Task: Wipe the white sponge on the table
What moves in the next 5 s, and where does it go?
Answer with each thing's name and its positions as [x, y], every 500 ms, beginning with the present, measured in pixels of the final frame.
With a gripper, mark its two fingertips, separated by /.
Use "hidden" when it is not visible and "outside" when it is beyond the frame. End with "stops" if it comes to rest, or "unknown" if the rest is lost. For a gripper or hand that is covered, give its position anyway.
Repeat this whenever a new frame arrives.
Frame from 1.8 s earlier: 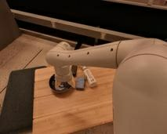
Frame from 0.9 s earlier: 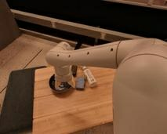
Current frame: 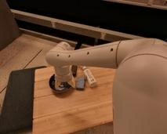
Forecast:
robot's right gripper: [58, 89]/[74, 87] [58, 88]/[74, 86] [57, 73]/[73, 72] [58, 71]/[74, 70] [77, 72]/[92, 74] [81, 74]/[94, 78] [74, 78]/[87, 81] [76, 78]/[89, 80] [78, 78]/[91, 81] [78, 79]/[91, 81] [76, 83]/[88, 84]

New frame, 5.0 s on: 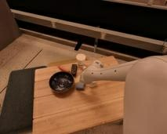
grey-blue sponge: [80, 83] [80, 83] [80, 83] [80, 83] [80, 83] [79, 86] [82, 87] [83, 83] [82, 82] [80, 85] [79, 88]
robot's right gripper: [76, 83]/[88, 84] [78, 84]/[90, 85] [77, 84]/[90, 86] [79, 85]/[87, 86] [82, 85]/[83, 86] [81, 88]/[82, 88] [85, 90]/[86, 90] [85, 85]/[86, 85] [81, 81]/[82, 81] [76, 84]/[77, 84] [79, 89]/[80, 90]

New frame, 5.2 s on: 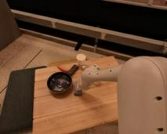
grey-blue sponge: [78, 89] [84, 88] [86, 81] [79, 82] [73, 82] [71, 86] [75, 90] [80, 91] [84, 86] [81, 81] [76, 84]
black bowl: [60, 83] [60, 83] [60, 83] [58, 83] [56, 83] [54, 84] stops
robot's right gripper: [81, 91]/[82, 91] [88, 90]/[89, 90] [87, 82]/[88, 82] [79, 79]/[79, 80] [73, 84]/[74, 84] [72, 88]/[73, 88] [78, 93]/[79, 93] [85, 93]/[86, 93] [88, 86]/[89, 87] [81, 83]/[82, 83] [74, 85]/[83, 87]

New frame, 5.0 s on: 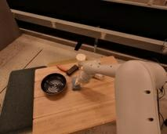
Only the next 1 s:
robot's right gripper: [74, 85]/[83, 87] [73, 84]/[87, 87] [71, 81]/[84, 84]

